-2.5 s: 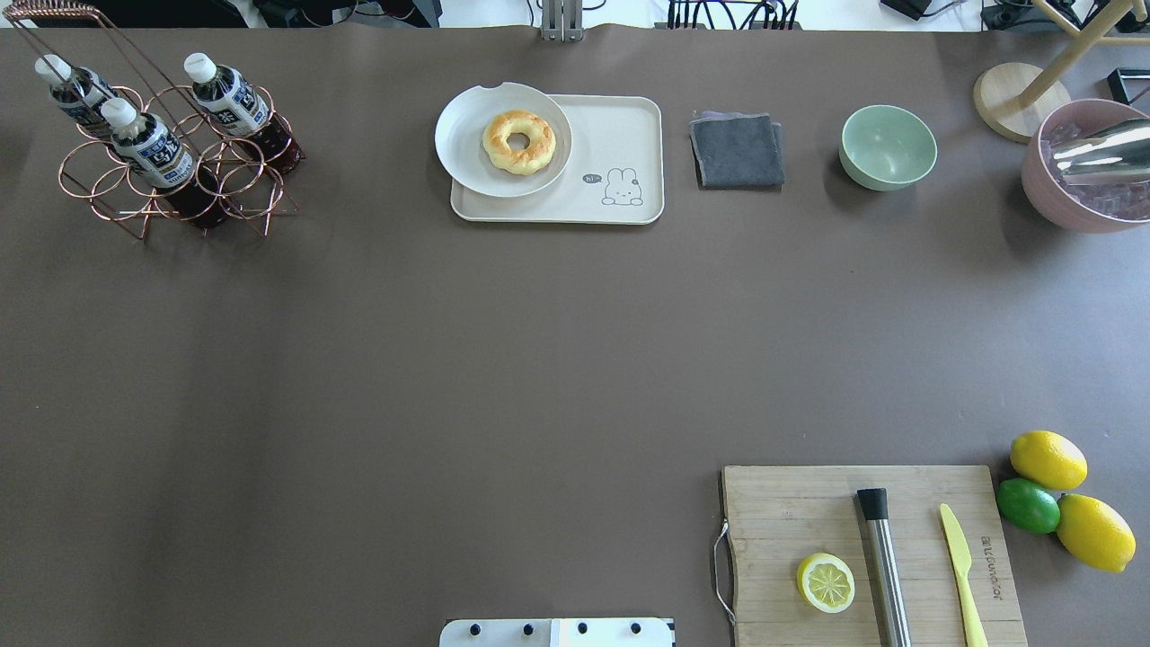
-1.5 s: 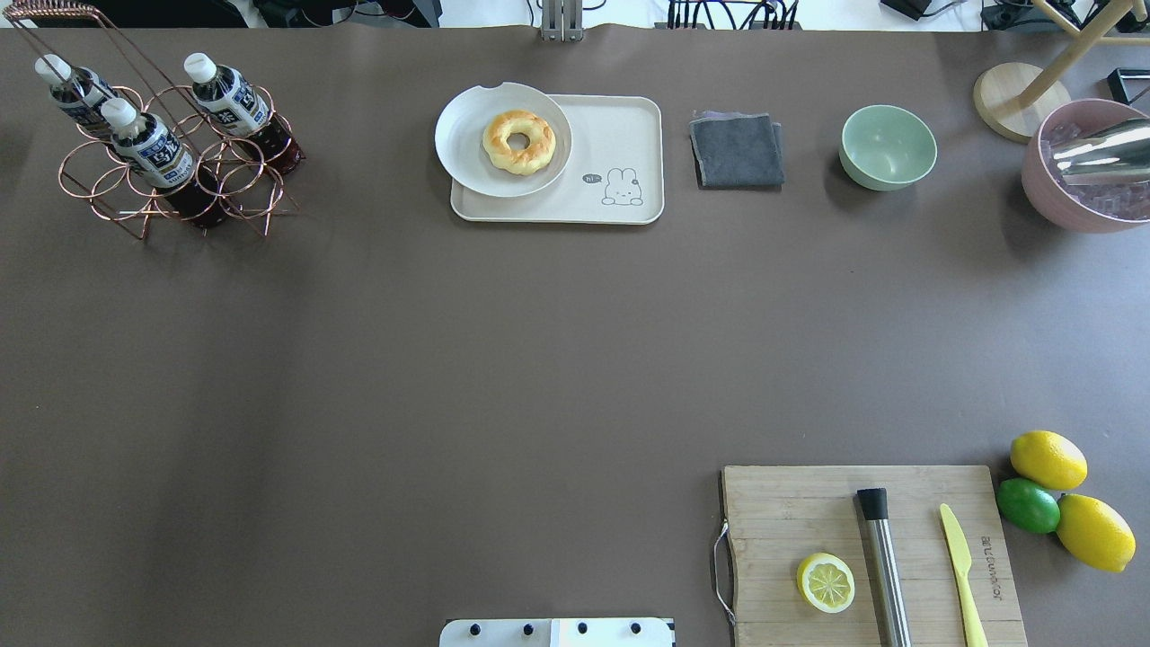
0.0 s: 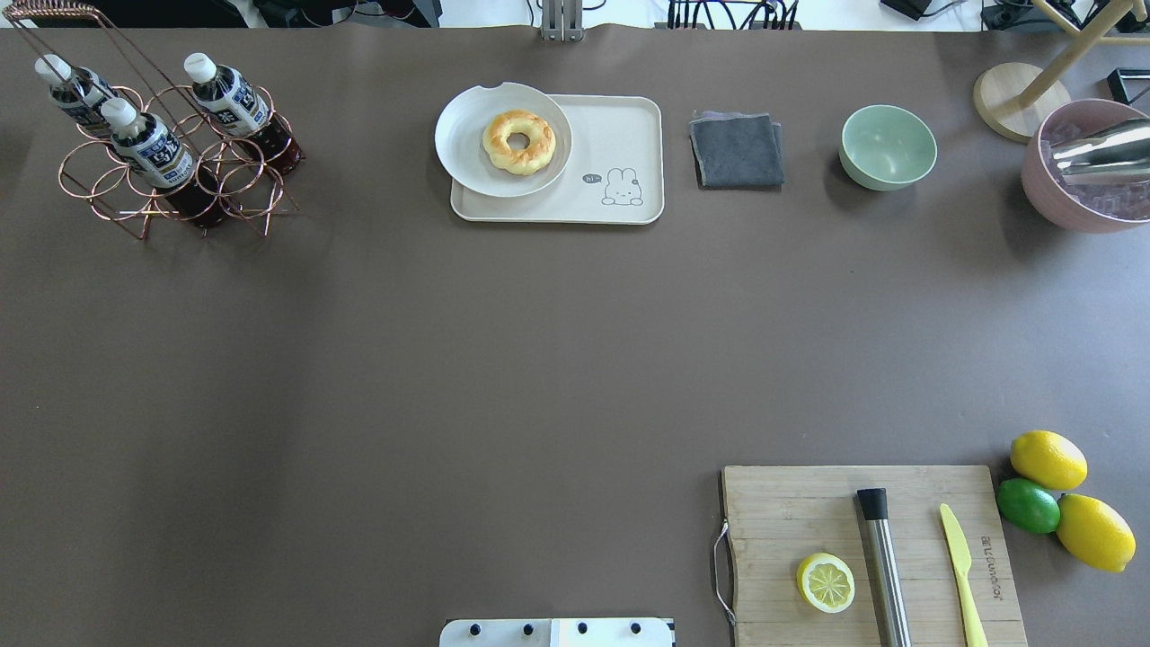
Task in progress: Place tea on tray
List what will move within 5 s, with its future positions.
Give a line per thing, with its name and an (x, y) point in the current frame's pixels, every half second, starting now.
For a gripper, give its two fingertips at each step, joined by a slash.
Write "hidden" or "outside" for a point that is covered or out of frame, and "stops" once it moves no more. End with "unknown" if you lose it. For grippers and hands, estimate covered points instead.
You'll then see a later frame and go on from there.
robot's left gripper: outside outside outside/(18, 158) (15, 154)/(85, 165) (83, 128)/(142, 139) (99, 107)/(157, 119) (90, 101)/(144, 112) (93, 103)/(144, 114) (104, 102)/(148, 111) (116, 101)/(141, 107) (94, 76)/(121, 81)

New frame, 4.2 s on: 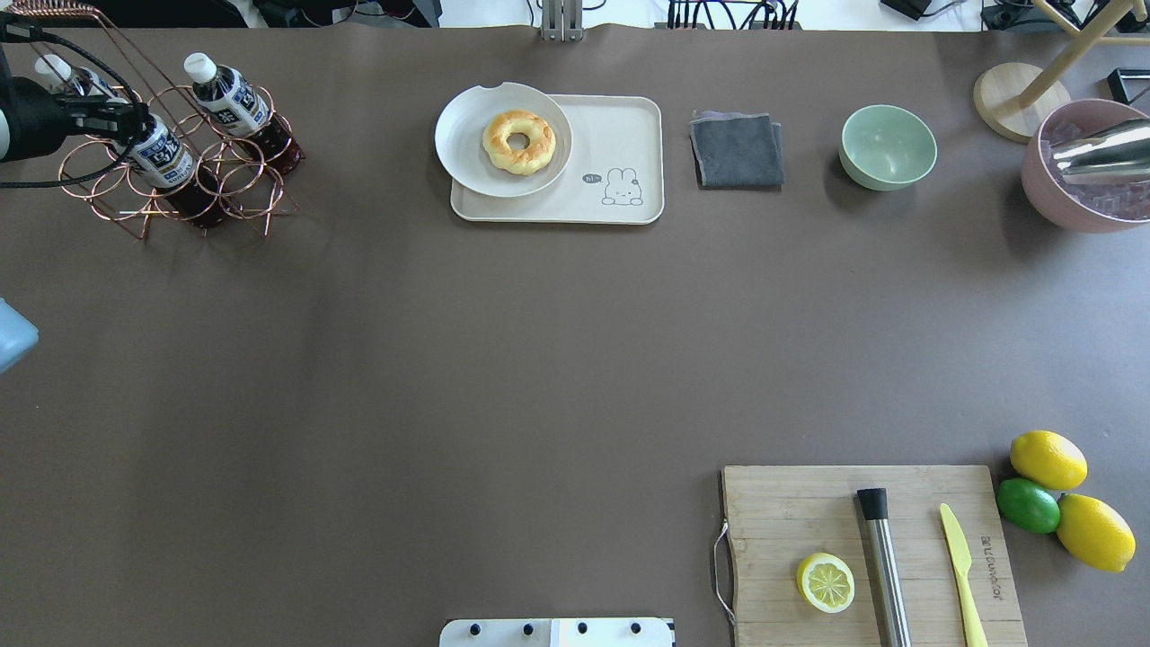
tea bottle with white cap: (167, 167) (160, 159) (149, 138) (135, 111) (122, 84) (275, 144) (464, 239) (542, 295) (553, 313) stops
robot's left gripper: (111, 101)/(146, 108) (107, 92)/(132, 97) (71, 55)/(98, 60) outside outside (232, 67)/(262, 78) (458, 179)/(487, 190) (530, 241)/(558, 250) (538, 257)/(566, 266) (537, 261)/(565, 270) (505, 225)/(586, 247)
robot's right gripper: outside outside outside outside outside outside (1136, 174)/outside (1126, 174)/outside (1125, 174)/outside (1125, 175)/outside (1113, 164)/outside

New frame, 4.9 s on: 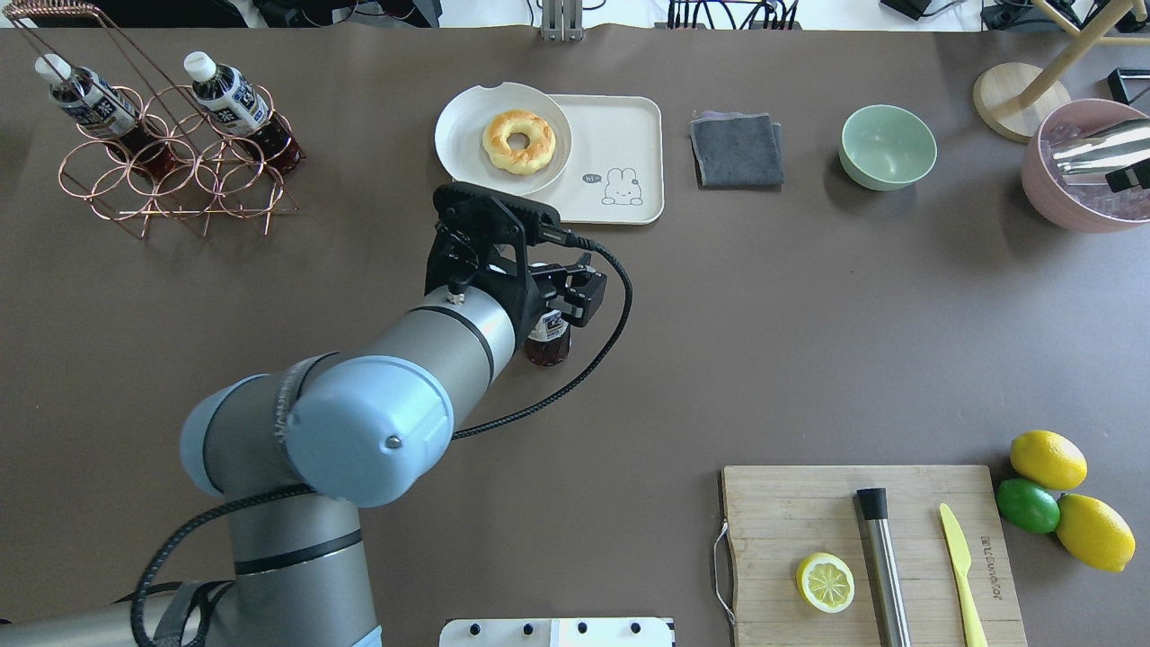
robot's left gripper: (512, 240)/(583, 262) (408, 183)/(489, 196) (213, 226)/(288, 243) (21, 248)/(95, 278) outside/(34, 290) outside/(4, 317) outside outside stops
robot's right gripper: (1121, 173)/outside (1003, 125)/(1065, 105) (758, 155)/(831, 147) (575, 235)/(663, 220) (526, 251)/(612, 233) (497, 260)/(581, 243) (499, 257)/(572, 242) (500, 262)/(565, 248) (514, 268)/(575, 255) (514, 270)/(568, 259) (522, 270)/(552, 264)

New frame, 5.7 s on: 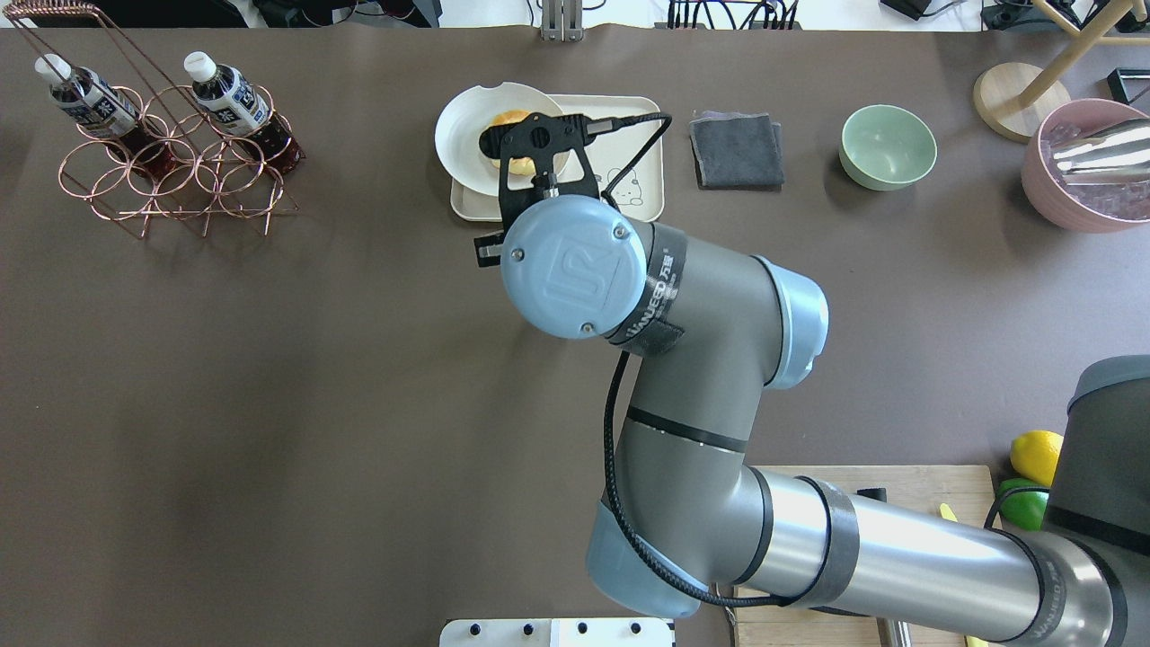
tea bottle with white cap: hidden (600, 174) (624, 117) stops
robot's right gripper: (578, 143)/(607, 139) (607, 63)/(633, 61) (616, 48)/(642, 46) (617, 49)/(642, 47) (597, 52)/(651, 50) outside (825, 60)/(902, 63) (1115, 187)/outside outside outside outside

